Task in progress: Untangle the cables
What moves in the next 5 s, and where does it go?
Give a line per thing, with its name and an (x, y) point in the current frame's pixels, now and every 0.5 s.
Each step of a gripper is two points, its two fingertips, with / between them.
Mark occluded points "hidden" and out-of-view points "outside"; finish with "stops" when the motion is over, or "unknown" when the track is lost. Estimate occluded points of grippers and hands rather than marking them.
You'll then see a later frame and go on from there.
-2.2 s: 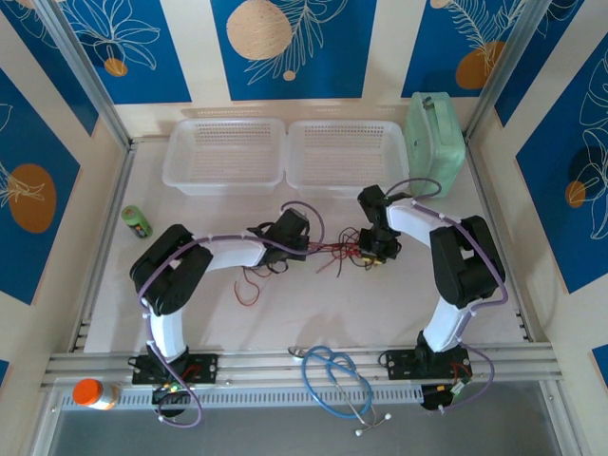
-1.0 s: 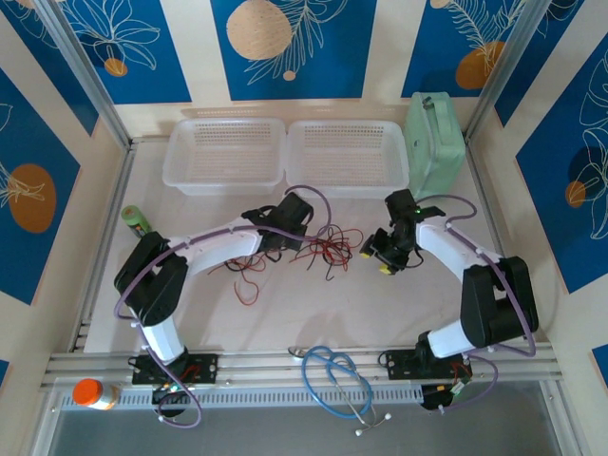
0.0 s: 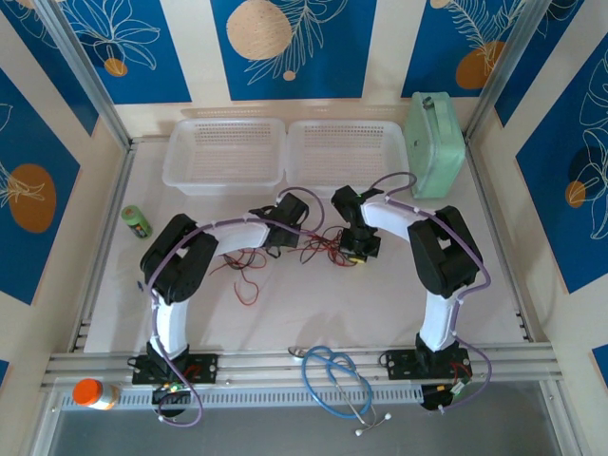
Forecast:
black cable: (333, 248) (366, 241) (375, 245) (382, 246) (364, 252) (349, 257) (347, 259) (345, 260) (340, 260) (328, 257) (321, 255)
red cable: (333, 247) (358, 244) (371, 248) (378, 250) (359, 254) (343, 256) (340, 256) (337, 256) (324, 254) (309, 252) (302, 252)
robot's left gripper: (283, 234)/(283, 234) (279, 235)/(280, 235) (277, 236)/(277, 236) (269, 238)/(269, 238) (269, 222)/(277, 225) (310, 231)/(326, 239) (329, 246)/(344, 252) (339, 254)/(339, 254) (306, 240)/(306, 240) (289, 239)/(289, 239) (286, 241)/(290, 242)
robot's right gripper: (361, 259)/(361, 259) (410, 239)/(411, 239) (432, 236)/(433, 236) (428, 243)/(428, 243) (388, 259)/(388, 259) (365, 265)/(365, 265) (364, 264)/(365, 264) (366, 265)/(366, 265) (372, 274)/(377, 277) (386, 280)/(391, 283) (348, 252)/(367, 259)

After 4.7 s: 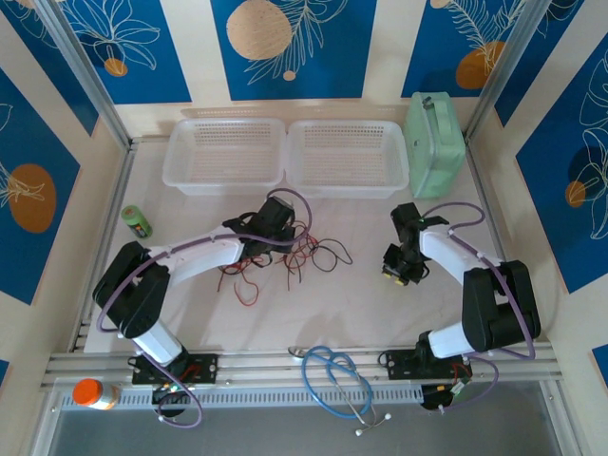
black cable: (321, 255) (320, 255) (319, 255) (320, 252) (336, 219) (360, 199) (373, 195) (384, 195) (379, 209) (358, 223) (353, 223)
red cable: (303, 252) (301, 253) (301, 253) (300, 252) (309, 246) (328, 230) (340, 229) (350, 233) (352, 238) (342, 244) (340, 244)
robot's left gripper: (284, 237)/(284, 237) (283, 242)/(295, 245) (282, 239)/(299, 244) (281, 235)/(299, 240) (289, 250)/(303, 254) (294, 248)/(294, 248) (291, 245)/(291, 245) (289, 244)/(289, 244) (280, 213)/(301, 219) (298, 225)/(317, 233) (318, 234)/(334, 243)
robot's right gripper: (391, 276)/(397, 280) (342, 255)/(360, 265) (337, 249)/(350, 267) (345, 253)/(345, 253) (354, 199)/(355, 199) (391, 191)/(392, 191) (424, 177)/(425, 177) (457, 154)/(457, 154) (399, 197)/(399, 197) (379, 205)/(379, 205) (370, 204)/(371, 204)

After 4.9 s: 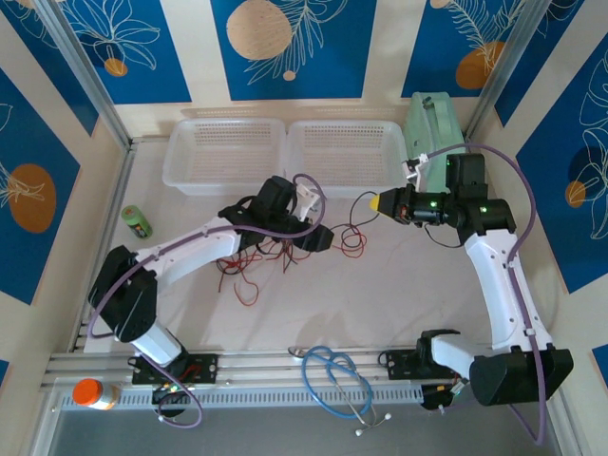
black cable: (353, 223) (351, 223) (344, 219) (336, 215) (329, 228) (292, 241) (284, 244) stops
red cable: (340, 244) (339, 243) (334, 235) (328, 227) (328, 233) stops
robot's left gripper: (317, 231)/(333, 240) (323, 237)/(332, 241) (314, 229)/(314, 229) (266, 188)/(266, 188) (259, 209)/(259, 209) (236, 223)/(236, 223) (238, 225)/(238, 225) (245, 227)/(245, 227) (246, 224)/(246, 224) (247, 224)/(247, 224) (251, 223)/(251, 223)
robot's right gripper: (372, 204)/(372, 205) (368, 204)/(368, 204) (370, 208)/(370, 208) (380, 232)/(380, 232) (396, 237)/(396, 238) (393, 261)/(405, 276) (359, 256)/(381, 264) (296, 254)/(310, 254) (278, 245)/(287, 244) (280, 244)/(287, 243) (281, 239)/(286, 238)

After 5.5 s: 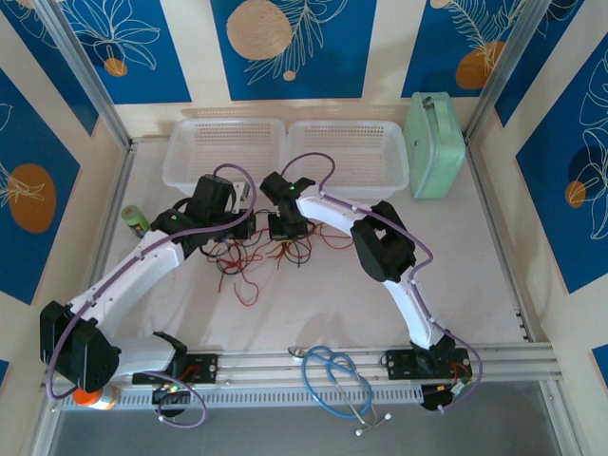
black cable: (284, 238) (277, 229) (301, 212) (234, 186) (231, 145) (230, 114) (226, 99) (257, 174) (253, 148) (240, 127) (241, 120)
robot's left gripper: (253, 223)/(253, 223) (229, 201)/(229, 201) (196, 190)/(196, 190) (184, 151)/(184, 151) (172, 75)/(172, 75) (186, 63)/(186, 63) (186, 53)/(186, 53) (214, 130)/(214, 130) (213, 111)/(213, 111) (191, 44)/(191, 44) (208, 72)/(208, 72)
robot's right gripper: (285, 239)/(285, 239) (300, 255)/(300, 255) (402, 231)/(402, 231) (385, 222)/(400, 236) (376, 224)/(393, 238) (368, 228)/(387, 241) (368, 232)/(386, 245) (361, 244)/(380, 257) (361, 244)/(380, 257) (360, 243)/(379, 256) (358, 240)/(378, 253)

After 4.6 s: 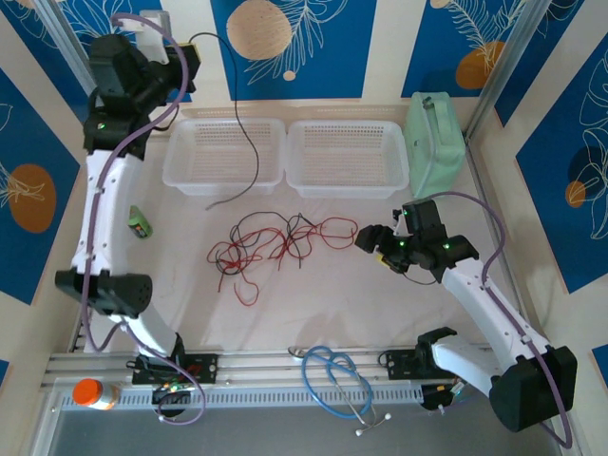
black cable: (237, 123) (242, 120) (231, 105) (233, 129) (235, 154) stops
red cable: (332, 233) (332, 233) (332, 233) (332, 233) (332, 233) (332, 233) (332, 233) (331, 233) (332, 235) (340, 247) (351, 253)
robot's left gripper: (194, 48)/(194, 48) (204, 59)/(204, 59) (201, 54)/(201, 54) (223, 152)/(223, 152) (216, 157)/(242, 151) (206, 135)/(239, 135) (206, 160)/(240, 160) (206, 161)/(239, 162) (203, 164)/(237, 164) (202, 174)/(235, 175) (223, 205)/(256, 206)
robot's right gripper: (359, 243)/(378, 256) (358, 239)/(378, 252) (357, 240)/(377, 253) (354, 243)/(374, 256) (339, 239)/(358, 245) (350, 234)/(361, 237) (352, 231)/(358, 232) (352, 233)/(358, 234) (357, 235)/(358, 236) (373, 251)/(373, 251) (392, 268)/(392, 268)

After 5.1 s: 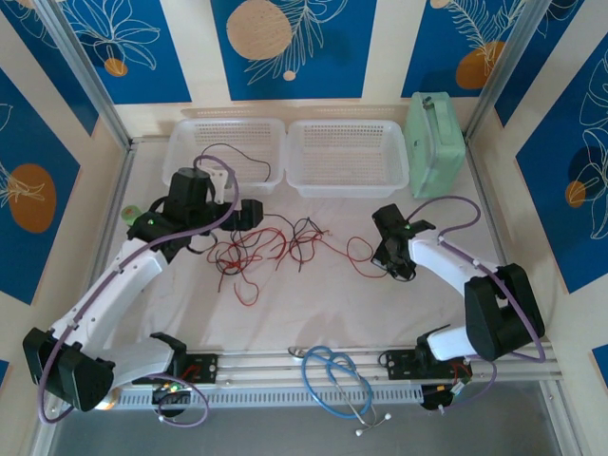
red cable: (353, 254) (351, 223) (353, 202) (356, 196) (358, 190) (361, 183) (363, 131) (366, 87) (352, 124) (342, 150) (342, 153)
robot's left gripper: (227, 206)/(259, 209) (264, 233)/(283, 236) (293, 238)/(307, 239) (315, 235)/(334, 232) (306, 233)/(333, 248) (304, 228)/(330, 243) (266, 233)/(295, 244) (249, 245)/(279, 253) (249, 246)/(279, 254) (247, 240)/(278, 247) (239, 238)/(272, 245)
robot's right gripper: (392, 267)/(392, 267) (398, 201)/(399, 201) (397, 156)/(397, 156) (387, 145)/(387, 145) (394, 116)/(394, 116) (398, 93)/(398, 93) (411, 23)/(411, 23) (403, 5)/(403, 5) (375, 80)/(375, 80) (363, 144)/(363, 144) (353, 147)/(372, 150)

